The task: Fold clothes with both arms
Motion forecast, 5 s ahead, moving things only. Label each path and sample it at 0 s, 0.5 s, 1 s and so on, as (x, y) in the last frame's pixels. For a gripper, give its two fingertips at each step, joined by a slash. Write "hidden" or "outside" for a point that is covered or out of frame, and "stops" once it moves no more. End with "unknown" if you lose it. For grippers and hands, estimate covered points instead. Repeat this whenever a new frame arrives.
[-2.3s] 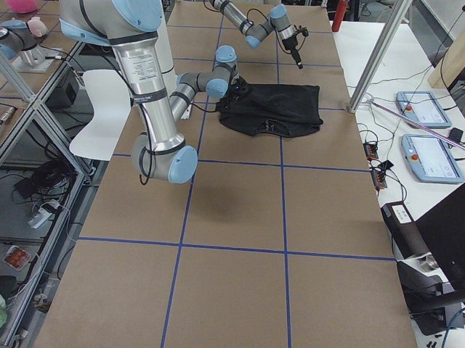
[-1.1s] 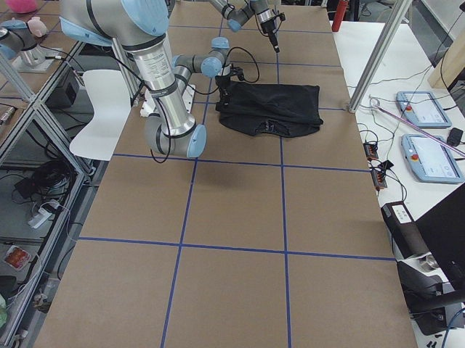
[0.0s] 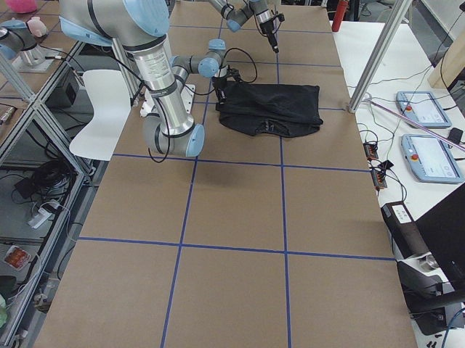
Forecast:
black shirt: (270, 109) (265, 110) (262, 111) (260, 111) stops
robot's right gripper: (221, 107)/(221, 107) (220, 112)/(220, 112) (207, 119)/(207, 120) (205, 118)/(206, 126) (220, 108)/(221, 118) (236, 106)/(238, 114) (239, 108)/(241, 114) (240, 110)/(240, 111) (241, 109)/(242, 109) (243, 118)/(243, 118) (242, 122)/(242, 122)

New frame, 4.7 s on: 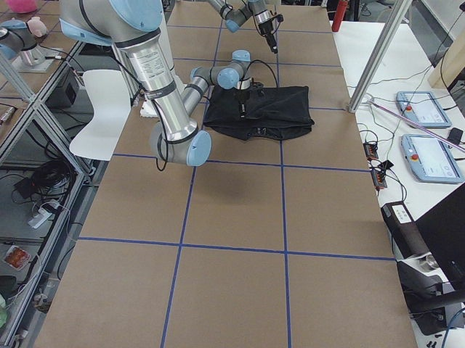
robot's right gripper: (242, 120)/(242, 120) (243, 123)/(243, 123) (244, 126)/(244, 126) (246, 122)/(247, 127) (257, 111)/(260, 120) (264, 109)/(266, 117) (263, 111)/(265, 117) (267, 112)/(269, 118) (263, 114)/(266, 120) (264, 117)/(265, 119) (267, 117)/(267, 117)

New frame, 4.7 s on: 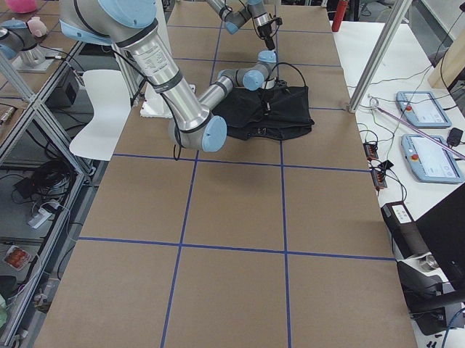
robot's right gripper: (265, 118)/(265, 118) (269, 118)/(269, 118) (263, 128)/(263, 128) (260, 126)/(262, 130) (262, 117)/(263, 128) (257, 113)/(246, 124) (235, 119)/(222, 128) (227, 120)/(213, 129) (226, 120)/(212, 129) (224, 123)/(213, 130) (222, 125)/(215, 129)

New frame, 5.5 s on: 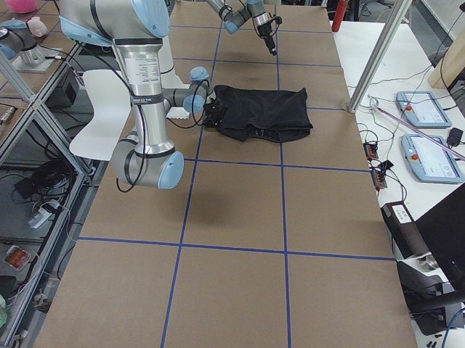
robot's left gripper: (272, 55)/(274, 56) (266, 58)/(270, 58) (236, 76)/(242, 74) (221, 84)/(226, 84) (217, 87)/(221, 88) (215, 88)/(219, 89) (215, 89)/(218, 90) (216, 90)/(216, 90) (214, 88)/(214, 88) (210, 83)/(210, 83) (206, 72)/(206, 72)
robot's right gripper: (220, 126)/(219, 127) (219, 126)/(219, 126) (219, 125)/(219, 126) (220, 124)/(219, 125) (220, 124)/(220, 125) (221, 124)/(221, 125) (222, 124)/(221, 124) (222, 124)/(221, 125) (222, 123)/(222, 123) (223, 121)/(222, 121) (225, 113)/(225, 113)

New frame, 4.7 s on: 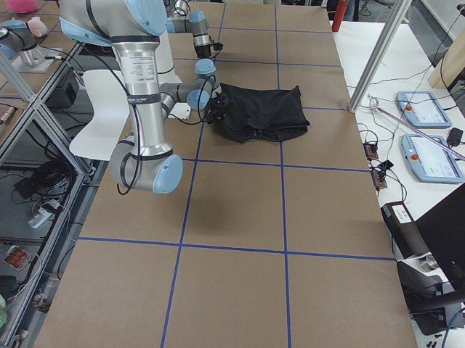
black shirt: (257, 112) (258, 111) (259, 109) (261, 107) (264, 108) (267, 108) stops
robot's left gripper: (209, 81)/(209, 81) (204, 66)/(204, 66) (210, 58)/(210, 58) (229, 58)/(229, 57) (244, 61)/(244, 61) (269, 68)/(271, 68) (281, 69)/(289, 70) (280, 68)/(287, 68) (286, 60)/(292, 60) (287, 56)/(294, 56) (287, 55)/(293, 55)
robot's right gripper: (223, 119)/(223, 119) (226, 109)/(225, 109) (231, 102)/(230, 102) (243, 99)/(242, 99) (262, 102)/(261, 102) (293, 105)/(291, 107) (316, 96)/(305, 105) (298, 94)/(286, 103) (268, 94)/(266, 95) (256, 102)/(256, 102) (260, 105)/(260, 105)

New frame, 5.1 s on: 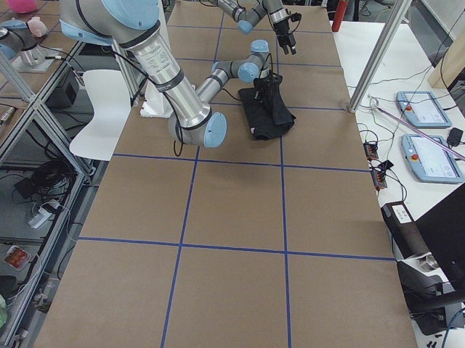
robot's left gripper: (287, 55)/(293, 55) (286, 55)/(293, 55) (285, 55)/(292, 56) (285, 55)/(291, 55) (285, 54)/(291, 55) (284, 52)/(290, 52) (279, 45)/(286, 45) (276, 42)/(282, 41) (275, 40)/(281, 39) (274, 38)/(280, 38) (275, 35)/(280, 35)
robot's right gripper: (263, 104)/(263, 104) (277, 102)/(277, 102) (292, 94)/(292, 94) (297, 84)/(297, 84) (268, 88)/(268, 88) (262, 93)/(262, 93) (276, 87)/(276, 87) (283, 79)/(283, 79) (280, 77)/(280, 77) (286, 75)/(286, 75) (295, 72)/(295, 73)

